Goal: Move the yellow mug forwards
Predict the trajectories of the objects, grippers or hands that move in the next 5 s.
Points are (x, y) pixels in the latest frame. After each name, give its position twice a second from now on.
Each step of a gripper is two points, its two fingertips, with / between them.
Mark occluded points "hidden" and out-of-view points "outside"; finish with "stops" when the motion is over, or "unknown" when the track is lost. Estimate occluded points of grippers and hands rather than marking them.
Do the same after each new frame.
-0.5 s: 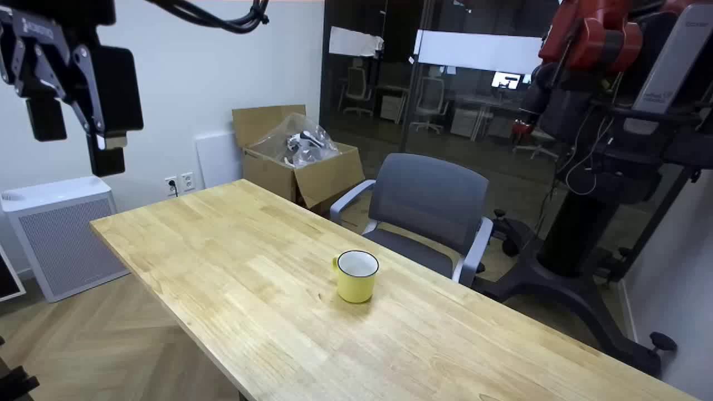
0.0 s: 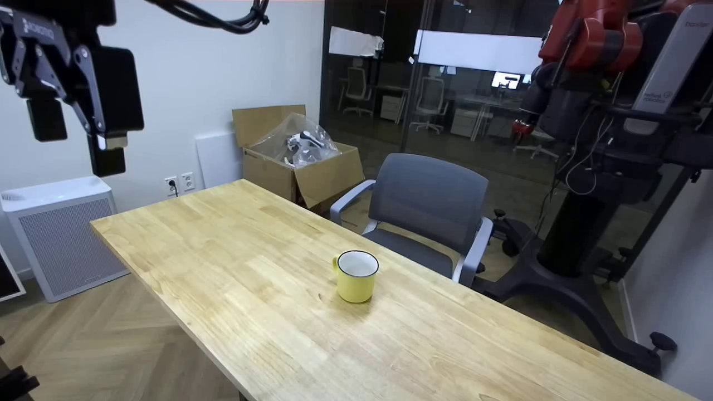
gripper: (111, 169)/(57, 137) (111, 169)/(57, 137) (210, 167)/(159, 144) (272, 189)/(224, 168) (326, 205)/(281, 185) (355, 245)/(313, 226) (370, 243)/(332, 223) (385, 266)/(354, 243) (382, 281)/(351, 259) (383, 301)/(353, 279) (400, 287)/(368, 269)

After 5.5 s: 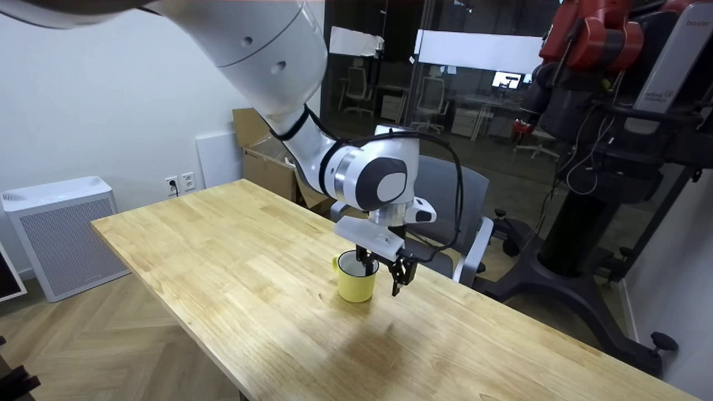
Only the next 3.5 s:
yellow mug: (356, 276) (356, 276) (354, 276) (353, 276) (335, 286) (302, 299) (287, 306) (287, 306)
gripper: (395, 293)/(370, 279) (380, 287)/(371, 282) (371, 285)/(368, 283) (372, 284)/(369, 282) (341, 298)/(340, 295) (293, 317)/(293, 313) (281, 332)/(280, 319) (282, 329)/(281, 296)

